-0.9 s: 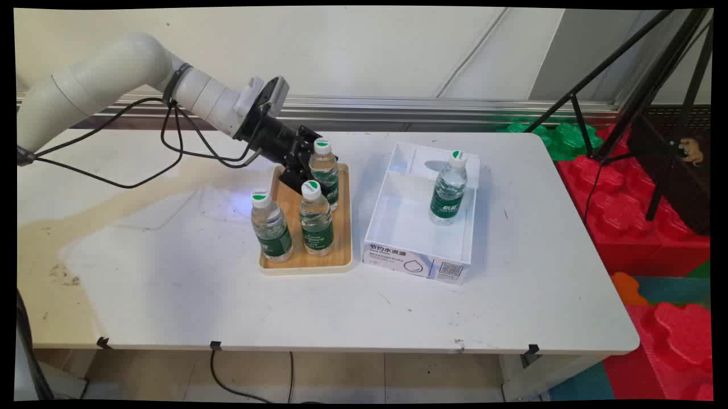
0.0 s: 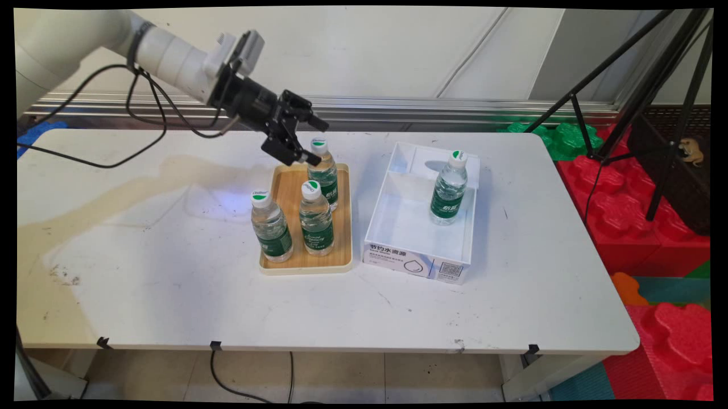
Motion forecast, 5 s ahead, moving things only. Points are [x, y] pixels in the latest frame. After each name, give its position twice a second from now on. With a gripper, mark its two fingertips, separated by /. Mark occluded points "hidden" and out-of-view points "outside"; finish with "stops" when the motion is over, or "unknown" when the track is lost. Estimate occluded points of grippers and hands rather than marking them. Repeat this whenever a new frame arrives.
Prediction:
water bottle with green label: [449, 190] [449, 190] [449, 190] [449, 190] [449, 190] [449, 190] [449, 190] [449, 188] [444, 181] [431, 166] [407, 147]
black two-finger robot gripper: [318, 161]/[328, 126] [328, 144]/[336, 107] [360, 151]/[366, 114] [397, 163]/[400, 126] [427, 180]/[427, 145] [445, 193]/[444, 160] [457, 197]/[455, 169] [460, 195]/[458, 174] [456, 187]/[455, 167] [443, 171]/[443, 150] [419, 152]/[420, 130]

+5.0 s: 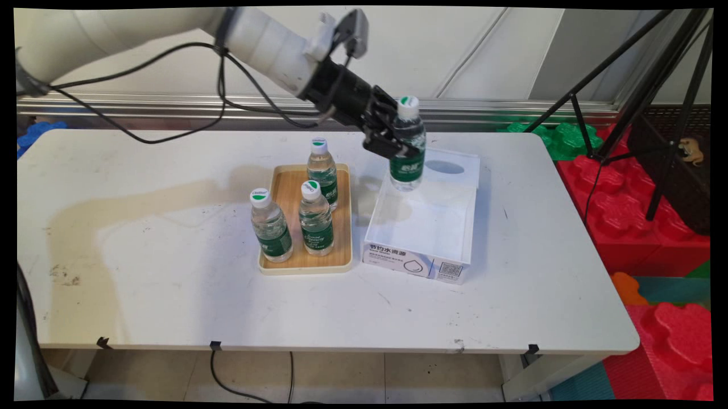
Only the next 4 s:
water bottle with green label: [407, 147] [373, 121] [330, 98] [283, 99] [243, 114] [238, 137] [257, 160] [275, 172] [286, 180]
black two-finger robot gripper: [419, 152]/[420, 130] [382, 129]/[385, 105] [338, 105]/[342, 81] [289, 104]/[295, 80] [248, 119]/[256, 97] [242, 142]/[250, 120] [262, 166]/[268, 144] [279, 178]/[286, 156] [290, 185]/[296, 164]

